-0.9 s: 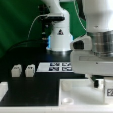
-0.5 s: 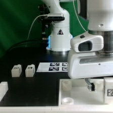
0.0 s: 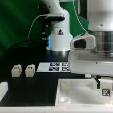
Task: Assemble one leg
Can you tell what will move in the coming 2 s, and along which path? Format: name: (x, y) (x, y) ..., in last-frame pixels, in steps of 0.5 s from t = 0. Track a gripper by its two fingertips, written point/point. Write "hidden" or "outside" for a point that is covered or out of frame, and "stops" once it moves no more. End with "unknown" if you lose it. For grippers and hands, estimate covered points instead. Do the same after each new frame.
white table leg with marker tags: (106, 90) (108, 90) (107, 88) (106, 87) (106, 89)
white square tabletop: (85, 93) (88, 93) (86, 91) (85, 90) (85, 92)
robot gripper: (99, 88)/(112, 89) (102, 86)/(112, 91) (103, 85)/(112, 91) (104, 84)/(111, 93) (103, 82)/(112, 99)

